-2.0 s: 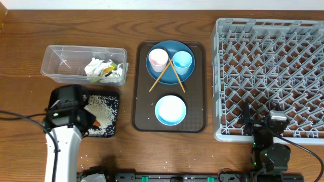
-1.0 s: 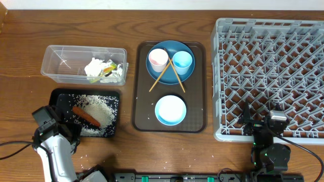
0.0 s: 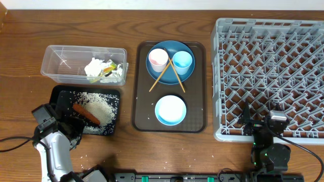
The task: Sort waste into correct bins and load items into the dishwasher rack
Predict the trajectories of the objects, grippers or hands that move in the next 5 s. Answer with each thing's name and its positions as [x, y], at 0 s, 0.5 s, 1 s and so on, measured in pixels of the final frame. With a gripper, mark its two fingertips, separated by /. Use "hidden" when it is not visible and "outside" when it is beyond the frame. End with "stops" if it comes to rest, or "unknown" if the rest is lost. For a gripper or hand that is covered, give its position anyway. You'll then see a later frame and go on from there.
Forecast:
robot's left gripper: [78, 133]/[81, 125] [83, 132]/[86, 122] [80, 136]/[87, 118] [86, 116]/[96, 101] [114, 106]/[129, 98] [113, 99]/[130, 90] [90, 96]/[105, 81] [78, 97]/[90, 79] stops
robot's right gripper: [247, 102]/[275, 105] [247, 102]/[275, 105] [247, 102]/[275, 105] [247, 102]/[275, 105] [245, 102]/[273, 104] [242, 103]/[274, 98] [233, 96]/[254, 89] [199, 92]/[214, 86] [176, 82]/[193, 75] [174, 82]/[186, 77] [177, 84]/[183, 82]

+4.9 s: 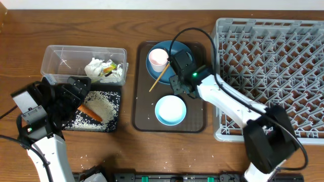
wooden chopstick: [175, 71] [175, 71] [175, 71] [195, 66] [215, 61] [230, 59] [226, 67] [225, 74] [225, 78] stops
robot's right gripper: [176, 84]/[184, 80] [180, 85]/[182, 84] [181, 87]/[181, 87] [183, 72]/[183, 72] [223, 76]/[223, 76] [231, 79]/[231, 79] [228, 83]/[228, 83] [223, 86]/[235, 85] [203, 69]/[229, 70] [173, 70]/[182, 71] [148, 82]/[157, 84]

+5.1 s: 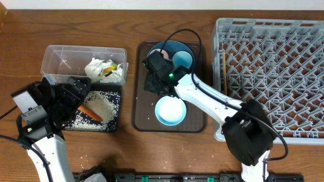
wooden chopstick: hidden hidden hidden hidden hidden hidden [164, 67] [167, 54] [198, 55] [235, 65] [228, 76]
pink cup: [158, 60] [158, 60] [158, 60] [158, 60] [158, 60] [158, 60] [153, 54] [156, 58] stops
robot's right gripper: [148, 84]/[157, 87] [150, 84]/[157, 87] [151, 85]/[157, 87] [151, 86]/[157, 88] [154, 89]/[160, 91] [154, 88]/[160, 90] [159, 90]/[159, 90] [163, 84]/[163, 84] [204, 78]/[204, 78] [237, 90]/[237, 90] [230, 94]/[230, 94]

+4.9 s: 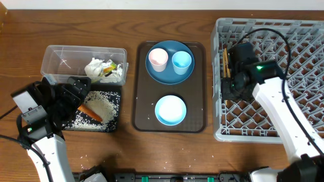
robot's right gripper: [231, 94]/[231, 94] [225, 93]/[232, 93] [223, 94]/[233, 94] [211, 78]/[218, 78] [173, 95]/[178, 93] [156, 109]/[160, 106] [156, 115]/[161, 112] [156, 116]/[161, 114] [156, 117]/[161, 115] stops

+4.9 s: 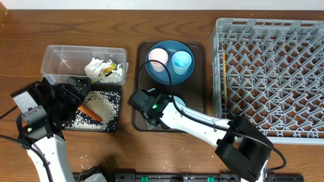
light blue bowl: [171, 110] [174, 104] [178, 98] [196, 82] [223, 60] [251, 37] [253, 31] [258, 43] [257, 50] [258, 51] [260, 52]
robot's right gripper: [156, 118]/[161, 116] [158, 119]/[160, 118] [164, 116]/[164, 116] [202, 92]/[202, 92] [257, 59]/[257, 59] [258, 37]/[258, 37] [255, 36]/[255, 36] [263, 44]/[263, 44] [275, 49]/[276, 50] [285, 45]/[288, 47] [250, 44]/[256, 43]

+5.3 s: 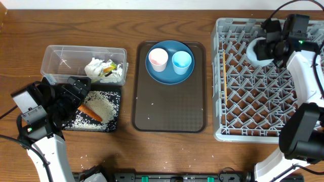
light blue cup: [182, 62] [182, 62] [182, 62] [182, 62] [182, 62] [182, 62] hidden hidden [199, 53] [208, 53] hidden
robot's right gripper: [256, 48]/[263, 48] [260, 49]/[268, 49] [258, 52]/[265, 51] [258, 46]/[266, 46] [214, 46]/[223, 43] [174, 64]/[183, 58] [173, 70]/[180, 65] [177, 66]/[177, 66] [205, 57]/[205, 57] [189, 55]/[189, 55] [172, 69]/[172, 69]

